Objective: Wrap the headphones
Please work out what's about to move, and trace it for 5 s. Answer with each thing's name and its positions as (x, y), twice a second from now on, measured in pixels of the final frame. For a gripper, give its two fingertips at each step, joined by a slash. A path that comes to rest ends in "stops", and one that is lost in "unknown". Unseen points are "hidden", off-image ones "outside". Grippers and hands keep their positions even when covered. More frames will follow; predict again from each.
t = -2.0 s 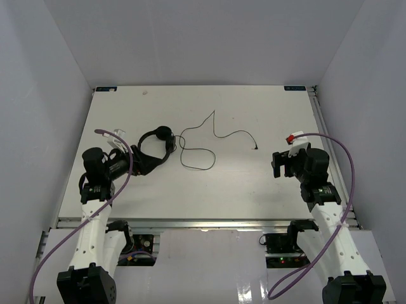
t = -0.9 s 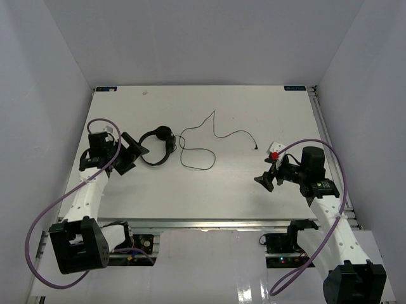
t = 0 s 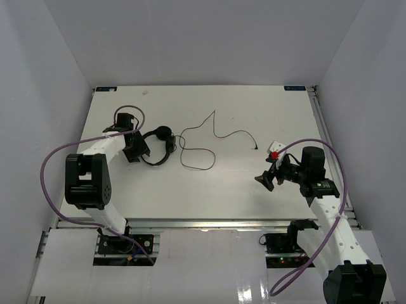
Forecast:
black headphones: (159, 145) (159, 144) (161, 143) (174, 131) (202, 115) (206, 113) (206, 108) (204, 103) (204, 90) (205, 83) (203, 80)
thin black headphone cable: (207, 139) (207, 139) (207, 139) (209, 139) (214, 140) (215, 140) (217, 139) (221, 140) (222, 139) (223, 135) (226, 133)
robot's left gripper: (139, 160)/(148, 155) (142, 157)/(146, 155) (143, 155)/(143, 155) (153, 132)/(153, 132) (179, 115)/(179, 115) (184, 118)/(184, 118) (184, 112)/(184, 112) (183, 108)/(183, 108) (178, 90)/(178, 90) (180, 86)/(180, 86) (179, 86)/(180, 86)
robot's right gripper: (255, 177)/(265, 160) (255, 177)/(265, 160) (255, 177)/(266, 161) (254, 181)/(259, 161) (249, 156)/(255, 135) (228, 158)/(230, 137) (219, 147)/(223, 130) (210, 131)/(215, 114) (213, 122)/(226, 105) (218, 159)/(216, 136) (209, 150)/(210, 145)

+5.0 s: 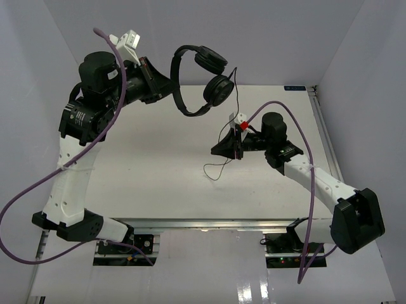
black headphones: (203, 80) (200, 66) (213, 95) (230, 118) (230, 146) (229, 152) (235, 152) (238, 129) (243, 111) (246, 87) (241, 71)
thin black headphone cable: (226, 133) (232, 133) (243, 145) (245, 159) (254, 156) (250, 154) (252, 156) (245, 148) (242, 138) (244, 126) (243, 118)
robot's left gripper: (178, 85)/(179, 84) (178, 74)/(178, 74) (189, 110)/(189, 110) (209, 123)/(209, 123) (209, 144)/(209, 144) (210, 143)/(210, 143) (217, 146)/(217, 146) (217, 127)/(217, 127) (221, 101)/(222, 102) (220, 78)/(220, 78) (213, 70)/(213, 70)
robot's right gripper: (210, 152)/(210, 150) (222, 154)/(222, 154) (258, 139)/(258, 138) (248, 153)/(248, 153) (264, 126)/(264, 126) (252, 126)/(252, 125) (251, 131)/(251, 131) (238, 138)/(238, 137) (230, 142)/(230, 137) (232, 158)/(229, 145) (229, 160)/(228, 155)

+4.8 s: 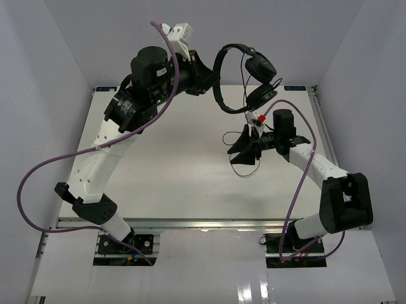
black headphones: (246, 78) (230, 58) (208, 46) (192, 79) (190, 117) (200, 146) (211, 157) (218, 160) (221, 154) (236, 134) (249, 104)
thin black headphone cable: (244, 122) (238, 114) (224, 115) (213, 134) (218, 149) (231, 147) (239, 143) (244, 143) (248, 144) (247, 145) (247, 133)
robot's left gripper: (219, 76)/(219, 76) (198, 62)/(198, 62) (176, 53)/(176, 53) (161, 83)/(161, 83) (167, 121)/(167, 121) (180, 147)/(180, 147) (191, 154)/(191, 154) (197, 152)/(197, 152) (197, 153)/(197, 153) (211, 133)/(211, 133) (227, 112)/(227, 112)
robot's right gripper: (230, 161)/(227, 152) (229, 161)/(229, 161) (223, 180)/(223, 180) (233, 188)/(233, 188) (227, 159)/(227, 159) (232, 127)/(232, 127) (252, 101)/(252, 101) (260, 115)/(261, 115) (270, 116)/(270, 116) (255, 134)/(256, 134) (244, 137)/(245, 137)

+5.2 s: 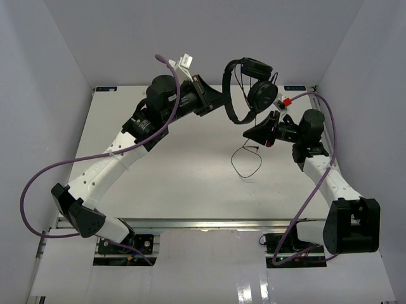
black headphones: (251, 89) (244, 71) (245, 71) (244, 65) (244, 63) (242, 60) (224, 63) (210, 85) (207, 122) (226, 161) (232, 165)
thin black headphone cable: (247, 127) (244, 114) (240, 112) (239, 106) (237, 107) (238, 109) (230, 117) (232, 130) (238, 149) (249, 158) (248, 153)
robot's left gripper: (230, 98)/(230, 98) (221, 84)/(221, 84) (221, 83)/(221, 83) (221, 77)/(221, 77) (221, 76)/(222, 76) (221, 73)/(221, 73) (204, 73)/(204, 73) (184, 93)/(184, 93) (185, 124)/(185, 124) (206, 155)/(206, 155) (212, 159)/(213, 159)
robot's right gripper: (243, 133)/(243, 133) (236, 142)/(236, 140) (227, 152)/(225, 147) (225, 158)/(221, 149) (224, 169)/(220, 158) (222, 182)/(219, 174) (223, 182)/(223, 181) (234, 177)/(234, 177) (240, 152)/(240, 152) (246, 134)/(246, 134) (255, 128)/(255, 127)

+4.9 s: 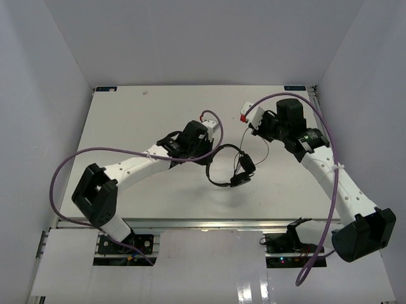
black headphones: (232, 166) (232, 158) (240, 136) (248, 115) (251, 94) (249, 71) (237, 68) (223, 86) (232, 105) (230, 122) (229, 140)
thin black headphone cable: (248, 154) (249, 150) (246, 143) (250, 126) (251, 109) (250, 93) (246, 96) (240, 107) (242, 124) (240, 134) (238, 145)
robot's left gripper: (211, 160)/(212, 160) (209, 153)/(209, 153) (218, 128)/(219, 128) (227, 106)/(227, 106) (227, 84)/(227, 84) (216, 69)/(217, 69) (206, 69)/(206, 69) (196, 89)/(196, 89) (209, 107)/(209, 107) (214, 101)/(214, 101) (209, 133)/(209, 133)
robot's right gripper: (255, 127)/(255, 127) (254, 132)/(254, 132) (239, 143)/(239, 142) (233, 140)/(234, 136) (233, 144)/(233, 141) (233, 149)/(233, 148) (235, 156)/(235, 156) (249, 168)/(249, 168) (247, 176)/(247, 176) (245, 176)/(245, 175) (250, 158)/(250, 157)

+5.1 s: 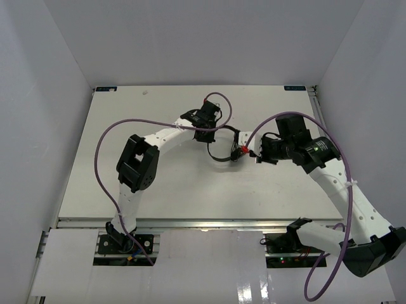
black headphones: (228, 144) (236, 158) (244, 158) (249, 155) (247, 138) (237, 138) (232, 142) (229, 134) (231, 130) (233, 129) (234, 129)
thin black headphone cable: (238, 148) (246, 153) (253, 149) (256, 150) (250, 141) (241, 146) (237, 147) (237, 130) (239, 125) (241, 125) (243, 126)
robot's left gripper: (209, 141)/(209, 141) (214, 156)/(214, 156) (224, 152)/(224, 152) (227, 151)/(227, 151) (224, 132)/(225, 132) (215, 133)/(215, 133) (212, 142)/(212, 142) (208, 138)/(208, 138) (211, 135)/(211, 135) (213, 133)/(217, 133) (206, 137)/(222, 135)
robot's right gripper: (252, 155)/(252, 154) (264, 128)/(264, 128) (270, 127)/(271, 127) (263, 138)/(263, 138) (248, 145)/(248, 145) (242, 154)/(242, 154) (238, 159)/(238, 159) (239, 160)/(240, 161) (247, 161)/(247, 162) (259, 159)/(261, 158) (263, 167)/(269, 160)

